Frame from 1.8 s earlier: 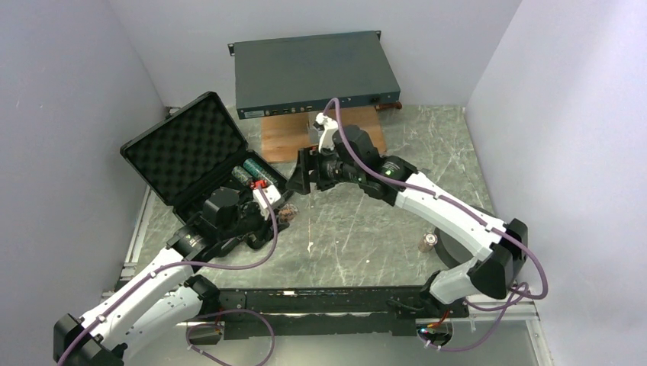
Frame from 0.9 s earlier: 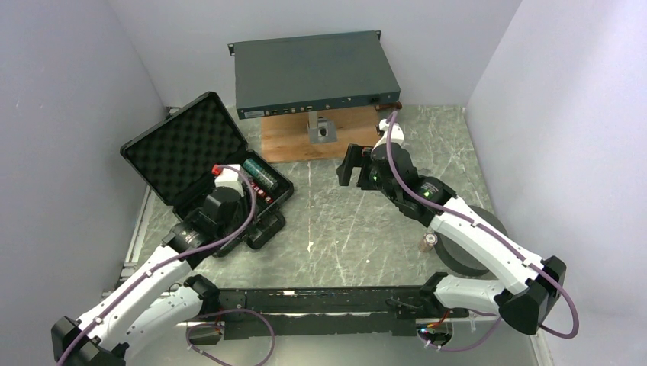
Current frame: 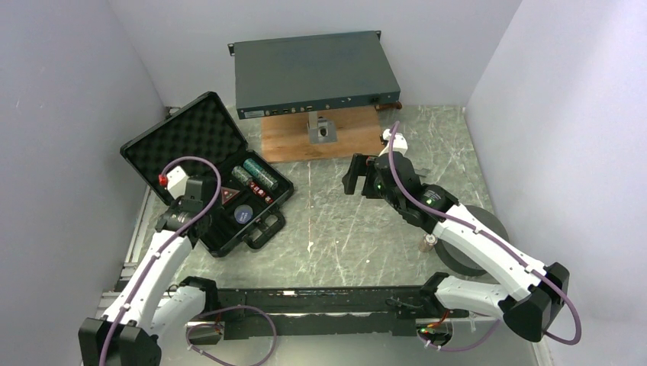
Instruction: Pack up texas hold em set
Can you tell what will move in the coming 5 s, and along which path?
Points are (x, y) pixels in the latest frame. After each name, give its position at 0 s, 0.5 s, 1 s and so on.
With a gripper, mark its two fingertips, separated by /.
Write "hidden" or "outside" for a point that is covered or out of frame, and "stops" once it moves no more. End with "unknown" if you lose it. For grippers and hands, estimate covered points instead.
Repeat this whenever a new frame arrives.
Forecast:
left gripper: (206, 219)/(216, 210) (206, 219)/(217, 209) (205, 218)/(217, 208) (204, 216)/(216, 207) (202, 215)/(218, 202) (202, 214)/(218, 202) (206, 218)/(217, 208) (209, 220)/(217, 212) (206, 218)/(214, 211) (204, 216)/(213, 208) (200, 206)/(218, 198)
right gripper: (347, 194)/(369, 198) (350, 193)/(372, 198) (352, 193)/(373, 198) (352, 193)/(374, 197) (353, 193)/(374, 197) (352, 193)/(373, 197) (352, 194)/(372, 197) (352, 194)/(372, 197) (353, 195)/(373, 198) (355, 197)/(375, 200) (359, 201)/(379, 205)

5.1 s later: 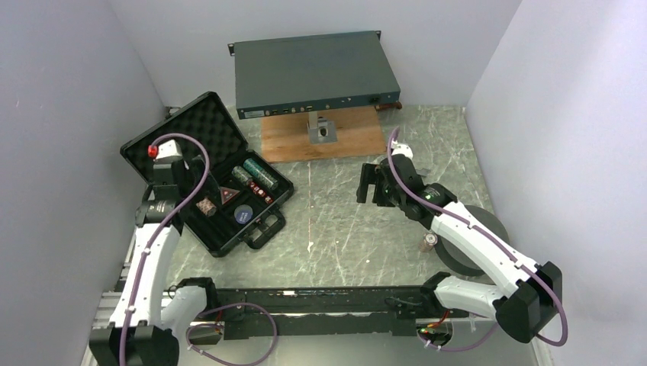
orange poker chip stack: (428, 243) (428, 243) (428, 243) (428, 243) (428, 243) (427, 242) (418, 230) (402, 215) (369, 203) (342, 208) (318, 211)
left gripper: (199, 203)/(219, 196) (198, 208)/(214, 196) (198, 211)/(214, 200) (199, 213)/(216, 201) (199, 213)/(216, 201) (200, 214)/(217, 201) (207, 216)/(223, 198) (220, 219)/(235, 196) (243, 219)/(255, 198) (265, 228)/(273, 206) (284, 230)/(280, 209)
right gripper: (360, 202)/(380, 206) (380, 217)/(398, 225) (405, 218)/(423, 236) (411, 222)/(430, 245) (416, 226)/(433, 249) (420, 231)/(432, 247) (414, 221)/(425, 235) (400, 207)/(410, 219) (369, 196)/(380, 206) (342, 200)/(352, 208) (319, 204)/(328, 209)

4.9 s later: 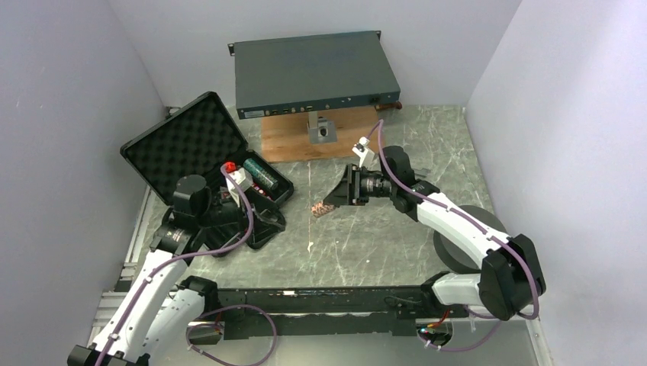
orange poker chip stack: (322, 208) (302, 219) (292, 230) (290, 231) (291, 231) (293, 234) stops
left gripper: (283, 228)/(279, 208) (288, 235)/(283, 212) (290, 240)/(287, 215) (291, 242)/(289, 218) (291, 241)/(288, 219) (290, 239)/(286, 216) (292, 242)/(288, 217) (292, 245)/(290, 220) (289, 246)/(291, 221) stops
right gripper: (323, 201)/(333, 207) (303, 212)/(312, 216) (293, 223)/(301, 226) (290, 225)/(298, 228) (290, 225)/(298, 228) (293, 228)/(301, 231) (293, 229)/(300, 233) (292, 231)/(299, 235) stops

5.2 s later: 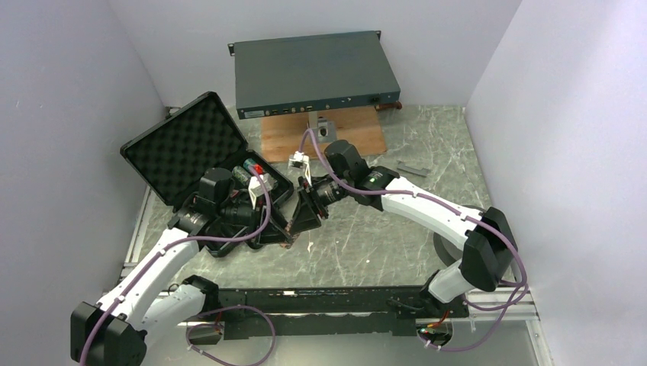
orange poker chip stack: (289, 237) (288, 236) (284, 226) (274, 209) (264, 202) hidden (221, 231) (222, 229) (223, 227) (224, 224) hidden
left gripper: (293, 242)/(288, 226) (293, 238)/(284, 227) (286, 230)/(279, 218) (275, 218)/(273, 203) (255, 214)/(260, 202) (235, 224)/(245, 215) (219, 231)/(230, 221) (215, 233)/(227, 223) (213, 233)/(228, 219) stops
right gripper: (288, 230)/(295, 234) (285, 226)/(295, 230) (291, 208)/(310, 214) (319, 195)/(339, 192) (329, 192)/(349, 191) (332, 194)/(352, 193) (332, 196)/(352, 196) (334, 199)/(353, 199) stops

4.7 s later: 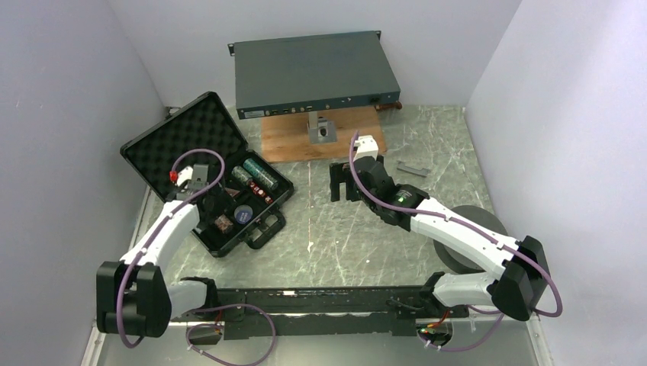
left gripper: (206, 228)/(226, 211) (214, 232)/(228, 220) (220, 232)/(229, 225) (221, 230)/(229, 223) (217, 229)/(226, 221) (207, 213)/(222, 201) (188, 183)/(206, 174) (167, 151)/(186, 145) (148, 135)/(160, 122) (139, 125)/(152, 113) (138, 127)/(151, 116)
right gripper: (335, 201)/(354, 201) (333, 202)/(352, 202) (332, 203)/(351, 202) (332, 203)/(351, 202) (333, 204)/(351, 202) (333, 204)/(351, 202) (333, 206)/(352, 205) (334, 208)/(353, 208) (336, 212)/(354, 211) stops

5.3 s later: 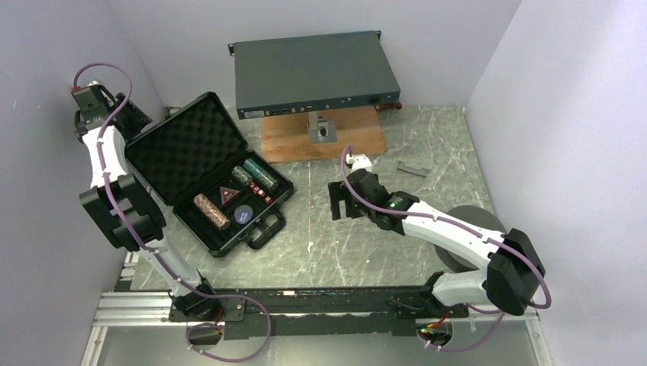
black poker case with hinged lid: (209, 174) (209, 174) (211, 174) (212, 174) (214, 174) (216, 176) (222, 184) (229, 193) (233, 198) stops
left gripper: (139, 131)/(153, 121) (140, 133)/(153, 122) (143, 134)/(157, 122) (149, 136)/(162, 124) (153, 140)/(167, 127) (159, 147)/(172, 132) (170, 164)/(182, 149) (180, 184)/(193, 169) (192, 199)/(204, 186) (212, 214)/(222, 203) (224, 217)/(237, 205)
right gripper: (336, 219)/(354, 217) (336, 220)/(354, 218) (336, 221)/(354, 219) (336, 222)/(354, 220) (336, 222)/(354, 220) (336, 223)/(354, 220) (336, 224)/(354, 221) (336, 225)/(354, 222) (334, 226)/(352, 222) (328, 226)/(346, 222) (315, 221)/(335, 217)

